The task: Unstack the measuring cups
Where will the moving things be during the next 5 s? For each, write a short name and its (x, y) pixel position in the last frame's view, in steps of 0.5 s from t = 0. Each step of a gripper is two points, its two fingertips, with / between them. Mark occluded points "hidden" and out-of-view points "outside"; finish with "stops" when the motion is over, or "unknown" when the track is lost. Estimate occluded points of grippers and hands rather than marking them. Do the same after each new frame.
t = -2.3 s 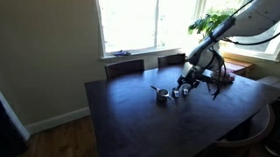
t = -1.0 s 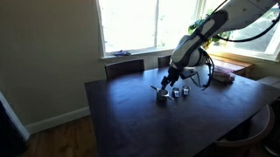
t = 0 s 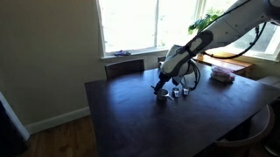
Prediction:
large steel measuring cup: (164, 96) (165, 96) (167, 96) (170, 97) stops
medium steel measuring cup: (161, 92) (162, 92) (164, 93) (167, 93) (169, 93) (168, 94) stops
gripper: (160, 89)/(156, 94) (157, 91)/(154, 95) (158, 95)/(157, 95) (160, 95)/(160, 95) (162, 93)/(162, 93) (162, 90)/(162, 91) (165, 88)/(162, 91) (167, 86)/(162, 93) (165, 85)/(158, 91) (162, 87)/(156, 94) (159, 89)/(156, 93)

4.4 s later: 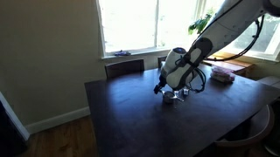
large steel measuring cup: (170, 98) (170, 98) (170, 98) (169, 98) (169, 98) (167, 98) (165, 97) (163, 97) stops
medium steel measuring cup: (167, 94) (167, 94) (167, 94) (167, 93) (166, 93) (165, 93) (163, 92) (161, 91) (161, 95) stops
gripper: (163, 87)/(156, 93) (160, 89)/(156, 93) (159, 90)/(158, 91) (159, 89)/(159, 89) (160, 87)/(159, 88) (158, 88)/(157, 88) (156, 86)/(156, 86) (157, 81)/(156, 81) (154, 81)/(153, 82) (153, 85)/(151, 88) (161, 87)/(154, 91)

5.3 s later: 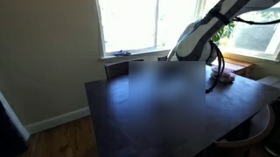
large steel measuring cup: (162, 97) (162, 97) (162, 97) (162, 97) (162, 97) (162, 97) (161, 98) (159, 97) (156, 95) (154, 95) (154, 95)
medium steel measuring cup: (161, 95) (161, 95) (161, 95) (161, 95) (161, 95) (161, 95) (160, 96) (158, 94) (155, 93) hidden hidden
gripper: (164, 85)/(155, 87) (164, 86)/(154, 87) (163, 91)/(151, 90) (162, 95)/(150, 92) (162, 99)/(150, 96) (163, 102)/(151, 98) (159, 102)/(153, 100) (155, 101)/(154, 100) (155, 99)/(154, 99) (153, 94)/(152, 94) (150, 91)/(149, 91)

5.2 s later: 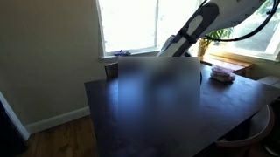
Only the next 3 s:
medium steel measuring cup: hidden (136, 97) (137, 99) (138, 100) (138, 100) (139, 102) (140, 102)
gripper: (148, 92)/(147, 92) (139, 99)/(138, 99) (141, 103)/(140, 103) (141, 104)/(140, 104) (142, 106)/(142, 106) (144, 105)/(139, 105) (147, 102)/(137, 101)

